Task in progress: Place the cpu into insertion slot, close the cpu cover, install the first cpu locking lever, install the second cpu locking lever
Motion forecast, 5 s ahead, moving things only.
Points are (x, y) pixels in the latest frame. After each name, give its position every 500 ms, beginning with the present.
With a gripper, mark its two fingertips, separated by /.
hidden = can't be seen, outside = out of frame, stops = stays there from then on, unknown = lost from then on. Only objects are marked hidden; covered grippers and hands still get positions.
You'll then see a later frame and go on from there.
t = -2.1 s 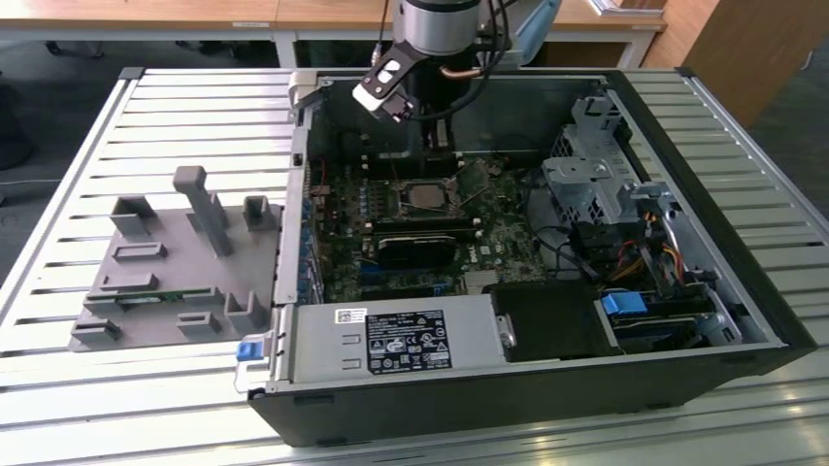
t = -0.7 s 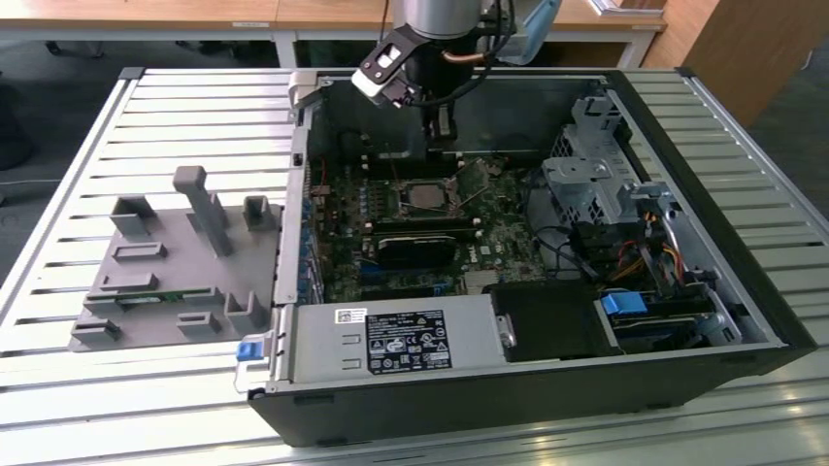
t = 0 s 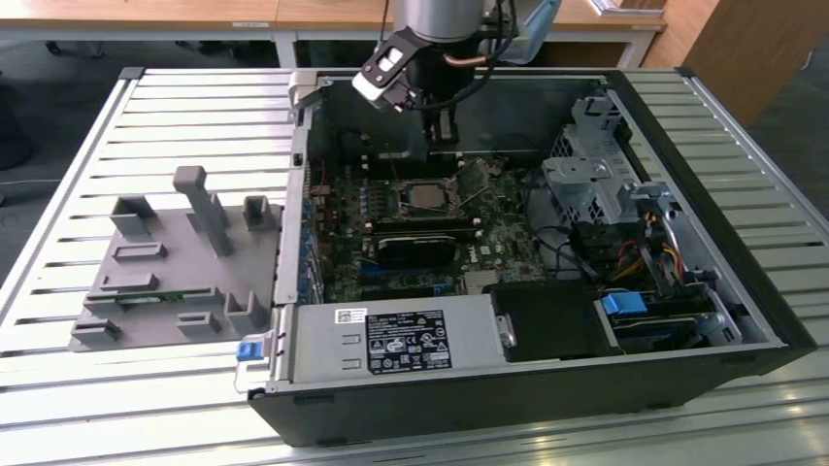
gripper: (433, 168)/(433, 168) (445, 168)/(444, 168) (456, 168)/(456, 167) (463, 168)/(463, 168) (470, 169)/(470, 168) (475, 169)/(475, 168) (478, 167)/(478, 167) (482, 168)/(482, 167) (486, 168)/(486, 167) (491, 168)/(491, 168) (494, 168)/(494, 168)

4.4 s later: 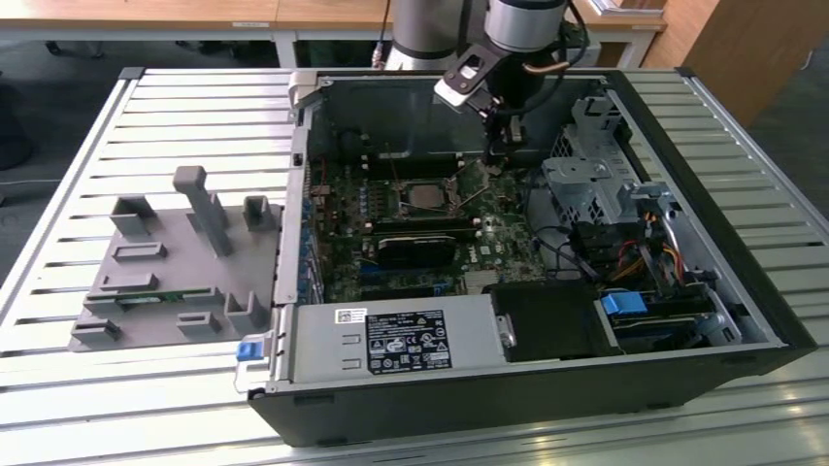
gripper: (490, 168)/(490, 167) (493, 168)/(493, 168) (496, 169)/(496, 169) (497, 170)/(497, 170) (497, 171)/(497, 171) (496, 174)/(496, 174) (491, 175)/(491, 175) (484, 175)/(484, 175) (479, 176)/(479, 175) (478, 176)/(477, 176) (472, 178)/(472, 178)

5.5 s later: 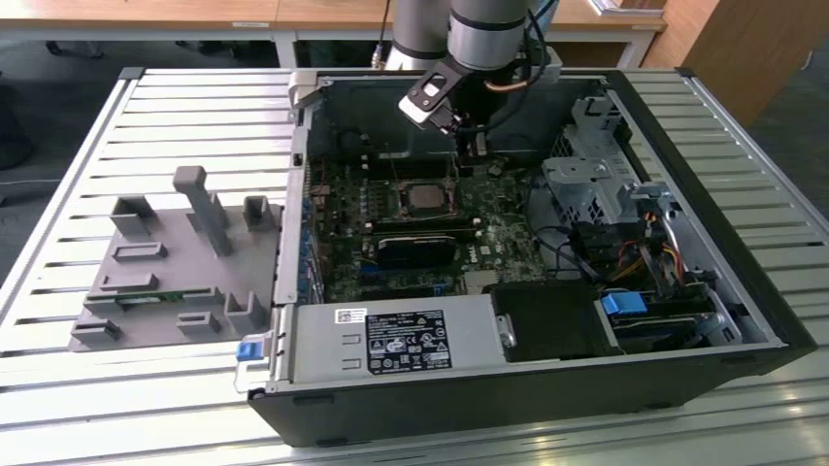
metal CPU socket cover: (452, 176) (449, 176) (446, 177) (443, 177) (440, 179) (438, 181) (435, 182) (432, 184) (431, 186) stops
gripper: (462, 179)/(462, 179) (457, 180)/(457, 179) (453, 181)/(453, 181) (445, 182)/(445, 182) (443, 186)/(443, 186) (441, 190)/(441, 189) (434, 190)/(434, 190) (429, 192)/(429, 192) (424, 193)/(424, 192) (419, 193)/(419, 193) (415, 195)/(415, 194)

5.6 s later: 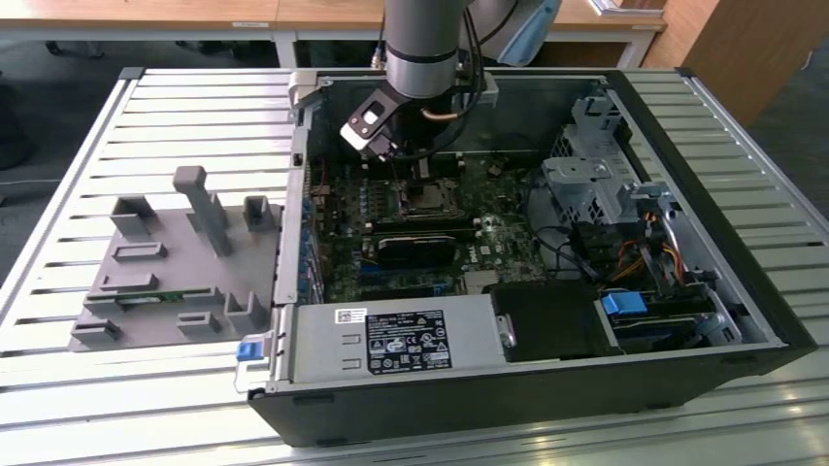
gripper: (414, 197)/(414, 197) (414, 198)/(414, 198) (414, 199)/(414, 199) (416, 200)/(416, 200) (417, 195)/(416, 195) (418, 191)/(418, 191) (422, 191)/(422, 191) (427, 191)/(426, 190) stops

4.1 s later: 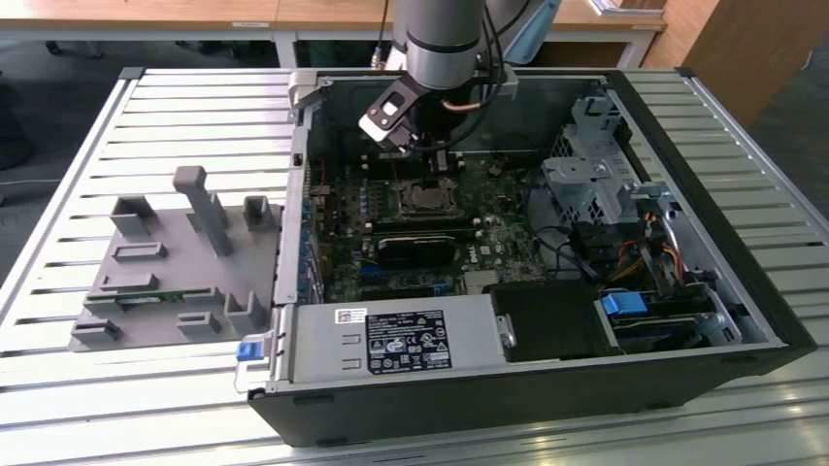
gripper: (428, 191)/(428, 190) (429, 190)/(428, 190) (429, 188)/(429, 188) (429, 186)/(429, 186) (430, 183)/(429, 183) (430, 175)/(430, 175) (431, 168)/(431, 167) stops

